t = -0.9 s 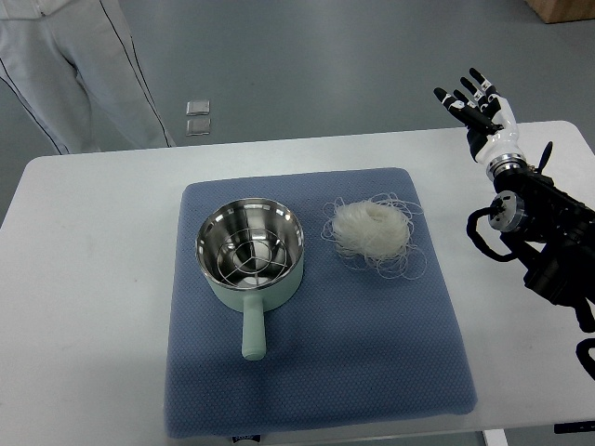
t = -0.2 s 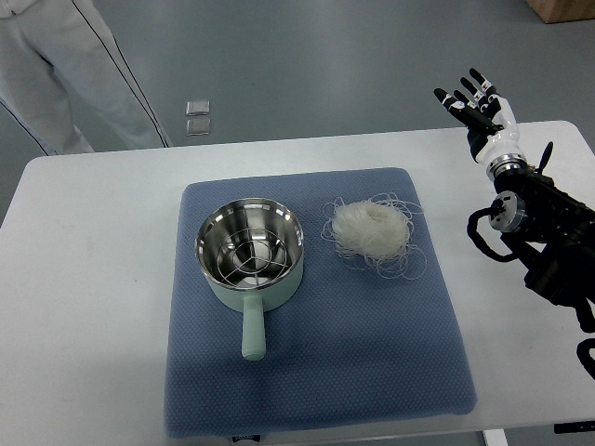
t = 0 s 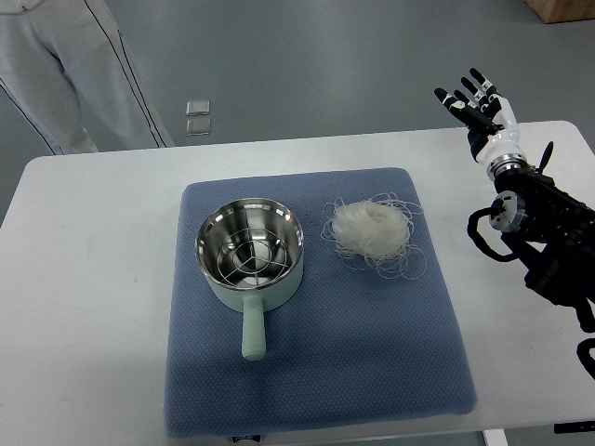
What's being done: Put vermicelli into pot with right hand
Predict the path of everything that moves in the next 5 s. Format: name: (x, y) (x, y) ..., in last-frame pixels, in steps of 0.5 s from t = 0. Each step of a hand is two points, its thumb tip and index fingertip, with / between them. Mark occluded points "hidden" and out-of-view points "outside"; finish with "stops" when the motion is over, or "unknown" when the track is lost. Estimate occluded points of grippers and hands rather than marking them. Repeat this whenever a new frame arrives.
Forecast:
white vermicelli bundle: (372, 231) (372, 231) (372, 231) (372, 231) (372, 231) (372, 231) (371, 231) (371, 232) (372, 233) (369, 213) (360, 158)
white and black robot hand: (437, 91)/(472, 70) (438, 89)/(473, 67) (440, 86)/(476, 61) (410, 109)/(431, 61) (382, 163)/(362, 102) (390, 216)/(343, 165) (396, 248)/(347, 203) (393, 256)/(350, 216) (391, 244)/(357, 218) (381, 208)/(356, 187) (373, 154)/(347, 128)

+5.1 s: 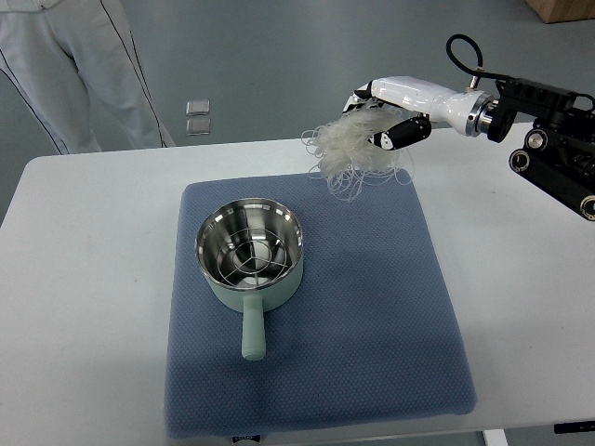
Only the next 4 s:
white vermicelli bundle: (358, 144) (297, 143) (275, 186) (254, 228) (251, 249) stops
white and black robot hand: (371, 139)/(345, 112) (316, 135)/(282, 109) (290, 179)/(256, 153) (265, 222)/(231, 197) (258, 241)/(214, 194) (254, 195)/(216, 124) (300, 120)/(299, 53) (369, 94)/(393, 57) (391, 98)/(419, 74)

